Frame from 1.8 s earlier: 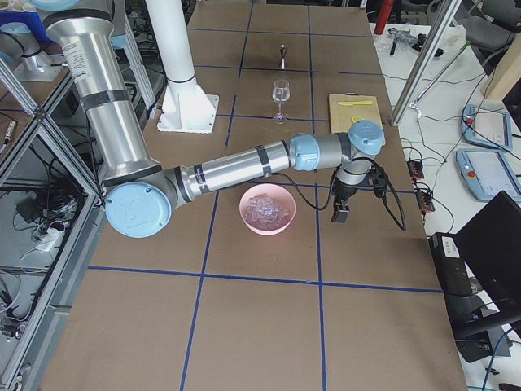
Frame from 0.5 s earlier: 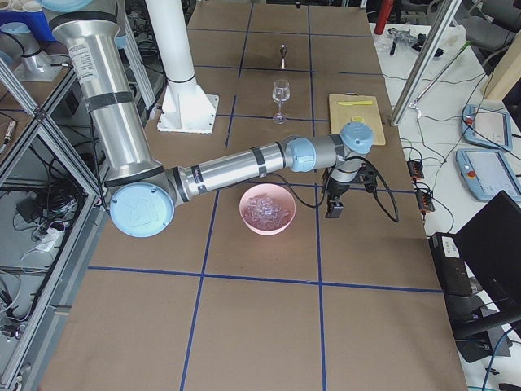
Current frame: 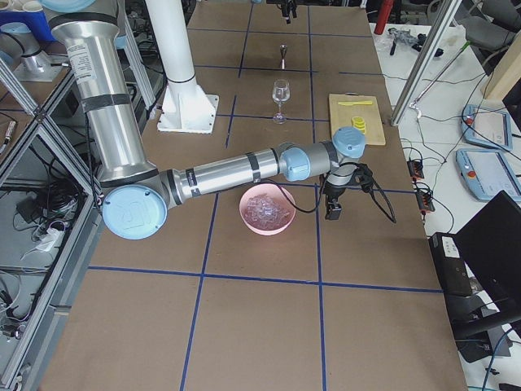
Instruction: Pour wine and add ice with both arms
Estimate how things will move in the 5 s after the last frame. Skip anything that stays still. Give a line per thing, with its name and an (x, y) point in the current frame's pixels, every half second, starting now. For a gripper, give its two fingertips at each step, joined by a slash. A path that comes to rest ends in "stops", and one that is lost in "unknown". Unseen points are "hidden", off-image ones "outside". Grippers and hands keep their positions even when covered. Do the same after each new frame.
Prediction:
robot's left gripper: (291, 19)/(285, 24) (274, 32)/(268, 36) (271, 38)/(265, 41) (271, 46)/(265, 51) (275, 49)/(270, 56) (278, 52)/(274, 59) (279, 53)/(275, 61) (280, 54)/(277, 62) (283, 52)/(281, 61) (286, 54)/(284, 62) (287, 53)/(285, 61)

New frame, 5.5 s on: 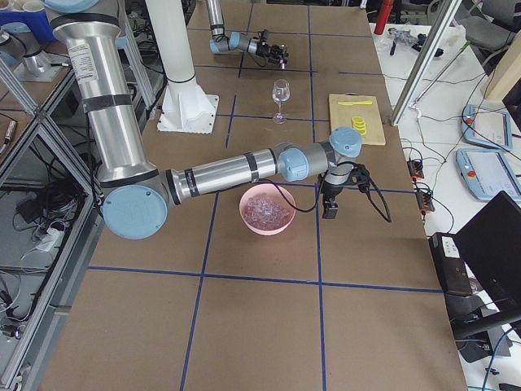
robot's left gripper: (288, 54)/(286, 61) (288, 58)/(287, 60) (288, 58)/(288, 60) (291, 56)/(290, 58) (296, 51)/(294, 53) (296, 50)/(294, 52) (294, 54)/(292, 58) (285, 67)/(283, 71) (282, 75)/(278, 78) (285, 71)/(282, 74) (287, 71)/(284, 74)

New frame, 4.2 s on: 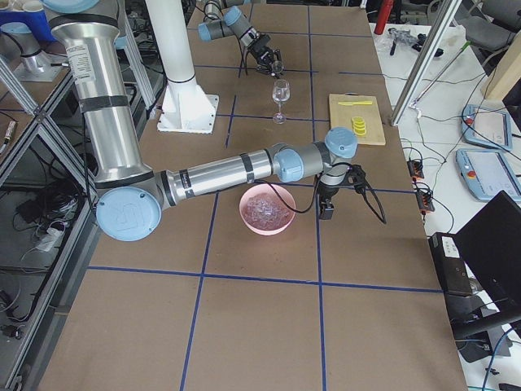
steel jigger: (278, 64) (280, 65) (282, 66) (285, 66) (287, 67) (288, 67) (290, 63) (293, 56) (296, 49) (295, 46) (293, 43)
robot's left gripper: (283, 74)/(280, 77) (286, 71)/(283, 74) (288, 71)/(285, 74) (295, 68)/(292, 72) (296, 68)/(293, 71) (296, 68)/(293, 70) (298, 66)/(295, 68) (305, 55)/(302, 58) (304, 52)/(301, 56) (299, 46)/(297, 50) (294, 46)/(292, 48)

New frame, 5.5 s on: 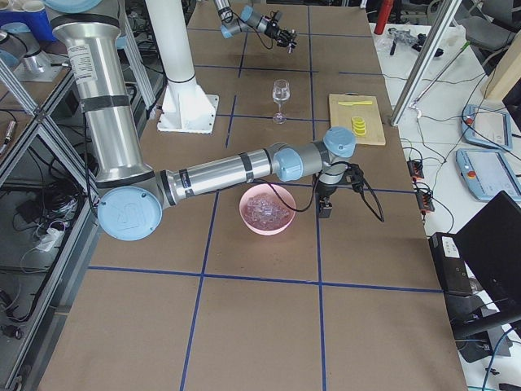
steel jigger: (291, 42) (286, 44) (281, 46) (277, 47) (276, 47) (274, 46) stops
robot's left gripper: (296, 44)/(295, 46) (294, 42)/(293, 44) (285, 48)/(285, 50) (282, 49)/(281, 51) (281, 46)/(280, 48) (278, 48)/(278, 50) (277, 49)/(277, 51) (277, 49)/(275, 52) (275, 46)/(272, 53) (271, 41)/(266, 49) (266, 42)/(258, 50)

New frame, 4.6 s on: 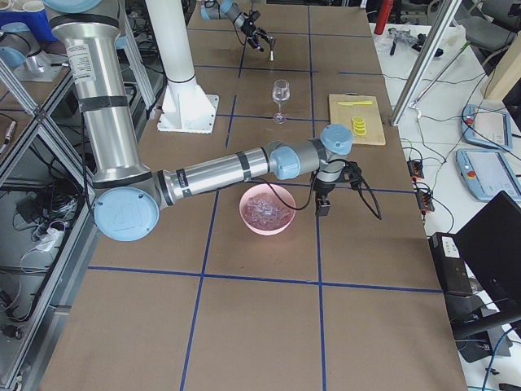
clear ice cube: (269, 211) (269, 211) (269, 211) (269, 211) (269, 211) (270, 211) (270, 210) (271, 208) (273, 191) (277, 147) (279, 114)
robot's left gripper: (270, 42)/(263, 50) (265, 40)/(256, 48) (272, 28)/(262, 37) (284, 21)/(274, 30) (294, 15)/(287, 22) (295, 13)/(289, 19) stops
robot's right gripper: (314, 191)/(318, 214) (313, 192)/(317, 215) (312, 191)/(316, 214) (291, 185)/(294, 208) (274, 188)/(275, 209) (266, 195)/(267, 215) (264, 203)/(265, 220) (265, 209)/(266, 214) (272, 193)/(273, 198) (282, 147)/(282, 152) (276, 97)/(275, 103)

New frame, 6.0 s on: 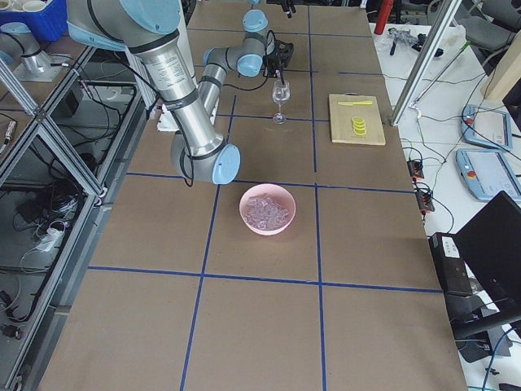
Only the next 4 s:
clear ice cube: (276, 77) (279, 85) hidden hidden hidden (281, 97) stops
robot's left gripper: (294, 12)/(290, 17) (294, 12)/(290, 17) (294, 12)/(290, 17) (294, 12)/(290, 17) (294, 14)/(290, 19) (304, 3)/(299, 11) outside outside/(287, 4) outside/(288, 2)
robot's right gripper: (278, 72)/(276, 77) (282, 72)/(280, 77) (283, 68)/(277, 83) (287, 96)/(280, 114) (300, 149)/(298, 170) (317, 208)/(323, 233) (317, 227)/(325, 253) (309, 230)/(318, 257) (308, 231)/(317, 257)

